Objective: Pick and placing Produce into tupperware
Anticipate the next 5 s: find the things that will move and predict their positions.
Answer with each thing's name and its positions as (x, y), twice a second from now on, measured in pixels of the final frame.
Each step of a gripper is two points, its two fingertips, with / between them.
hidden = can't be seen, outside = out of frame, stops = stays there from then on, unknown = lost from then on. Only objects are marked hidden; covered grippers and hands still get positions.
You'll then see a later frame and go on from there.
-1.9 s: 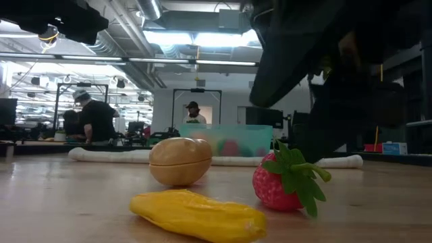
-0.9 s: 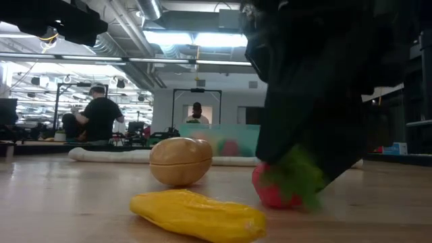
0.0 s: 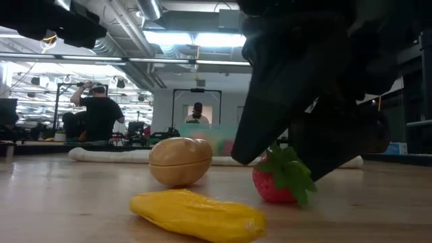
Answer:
red strawberry with green leaves: (281, 175) (292, 175) (293, 175) (268, 142) (243, 109) (219, 76) (231, 77) (236, 83) (234, 84) (228, 97) (223, 105)
robot's left gripper: (104, 32)/(73, 20) (103, 33)/(72, 22) (103, 33)/(72, 22) (104, 33)/(72, 21) (103, 35)/(72, 24) (101, 42)/(69, 34) (103, 42)/(72, 32) (112, 47)/(90, 38) (128, 63)/(129, 59) (133, 85)/(133, 82) (140, 87)/(139, 85)
robot's right gripper: (244, 193)/(285, 214) (264, 217)/(288, 224) (270, 219)/(287, 224) (238, 139)/(252, 149) (197, 92)/(211, 100) (204, 69)/(212, 80) (220, 68)/(225, 78) (225, 77)/(232, 84) (225, 78)/(234, 83) (220, 91)/(229, 96) (216, 100)/(223, 105)

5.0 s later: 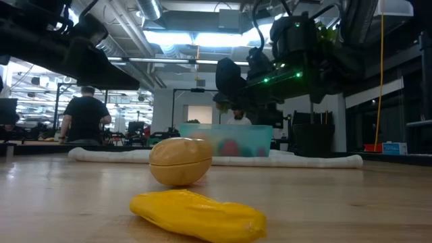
red strawberry with green leaves: (223, 105) (227, 110) (229, 111) (229, 118) (231, 136) (230, 143) stops
robot's left gripper: (140, 87)/(139, 85) (140, 89)/(139, 87) (140, 89)/(139, 87) (140, 89)/(139, 87) (140, 90)/(139, 89) (140, 91)/(139, 89) (140, 90)/(137, 89) (142, 74)/(134, 71) (160, 81)/(154, 81) (183, 94)/(177, 92) (192, 123)/(184, 125)
robot's right gripper: (216, 100)/(223, 105) (214, 94)/(221, 97) (223, 110)/(230, 112) (223, 113)/(230, 115) (221, 133)/(227, 135) (219, 135)/(228, 137) (215, 113)/(228, 118) (225, 86)/(232, 91) (239, 73)/(238, 82) (271, 63)/(262, 74) (276, 72)/(266, 82)

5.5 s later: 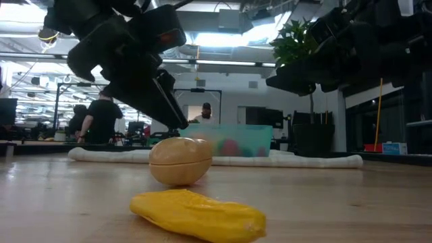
small pinkish-red fruit: hidden (204, 163) (204, 163) (205, 163) (205, 163) hidden (176, 111) (165, 105) (163, 74) (168, 73) (191, 82)
robot's left gripper: (186, 127)/(178, 127) (191, 152)/(186, 158) (200, 165)/(196, 170) (202, 172)/(200, 179) (207, 171)/(206, 174) (204, 147)/(203, 149) (177, 112)/(176, 113) (170, 111)/(169, 110) (170, 77)/(169, 75) (176, 76)/(175, 74) (179, 74)/(179, 73)
robot's right gripper: (277, 75)/(267, 84) (278, 79)/(267, 87) (278, 80)/(268, 89) (278, 81)/(268, 90) (279, 83)/(269, 93) (279, 84)/(269, 93) (280, 88)/(270, 97) (280, 88)/(270, 97) (280, 86)/(269, 95) (279, 83)/(268, 92) (278, 83)/(268, 92)

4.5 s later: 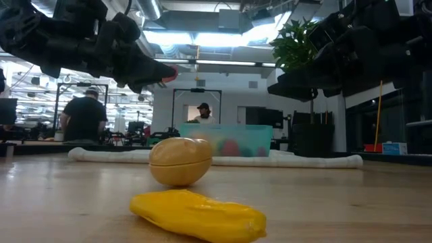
small pinkish-red fruit: (168, 73) (191, 82) (213, 91) (232, 101) (244, 115) (244, 134) (244, 143) (244, 143) (244, 143) (244, 143) hidden
robot's left gripper: (176, 76)/(175, 74) (179, 74)/(179, 73) (211, 80)/(211, 79) (239, 104)/(240, 103) (248, 117)/(250, 116) (245, 116)/(251, 115) (243, 94)/(244, 92) (194, 52)/(194, 49) (150, 46)/(147, 44) (123, 31)/(118, 29) (90, 16)/(86, 14)
robot's right gripper: (279, 83)/(268, 92) (278, 83)/(268, 92) (275, 62)/(265, 73) (275, 62)/(265, 73) (275, 63)/(265, 74) (278, 62)/(267, 73) (279, 61)/(267, 75) (270, 45)/(260, 61) (259, 28)/(249, 45) (264, 52)/(245, 68) (283, 31)/(254, 66)

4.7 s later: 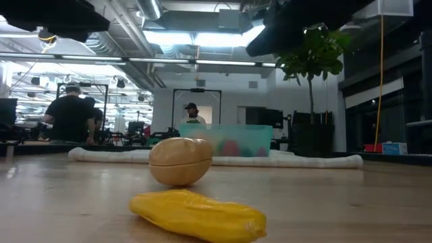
yellow squash: (198, 216) (198, 216) (198, 216) (198, 216) (184, 208) (167, 202) (166, 191) (227, 179) (243, 144) (237, 61) (258, 19)
robot's left gripper: (108, 25)/(103, 23) (79, 16)/(76, 15) (75, 27)/(75, 27) (77, 31)/(73, 30) (79, 31)/(71, 28) (80, 32)/(70, 28) (79, 31)/(71, 28) (77, 30)/(73, 29) (75, 29)/(75, 29) (79, 32)/(74, 29) (114, 47)/(111, 44)
robot's right gripper: (273, 33)/(249, 57) (265, 75)/(250, 103) (203, 82)/(224, 142) (176, 241)/(222, 228) outside/(225, 222) outside/(224, 234) outside (269, 200)/(269, 200) (314, 177)/(314, 177) (255, 105)/(255, 105) (268, 54)/(268, 54)

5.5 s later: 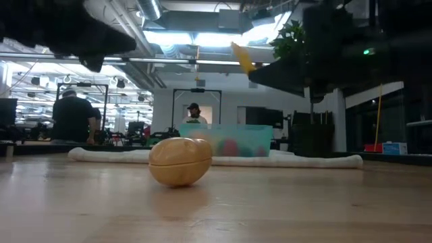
yellow squash: (245, 61) (247, 77) (242, 89) (232, 100) (221, 111) (234, 118) (234, 125) (231, 133) (236, 140) (238, 143) (238, 143)
robot's left gripper: (136, 44)/(135, 43) (147, 70)/(146, 69) (154, 76)/(154, 75) (152, 88)/(152, 88) (151, 91)/(151, 91) (151, 91)/(151, 90) (151, 90)/(151, 90) (150, 93)/(150, 93) (149, 97)/(148, 97) (146, 89)/(146, 89) (116, 39)/(113, 37)
robot's right gripper: (251, 80)/(251, 80) (252, 94)/(252, 94) (238, 93)/(238, 93) (221, 103)/(221, 103) (234, 116)/(234, 116) (248, 121)/(248, 121) (249, 128)/(249, 128) (242, 131)/(243, 130) (243, 127)/(246, 126) (232, 87)/(236, 91) (245, 63)/(246, 71)

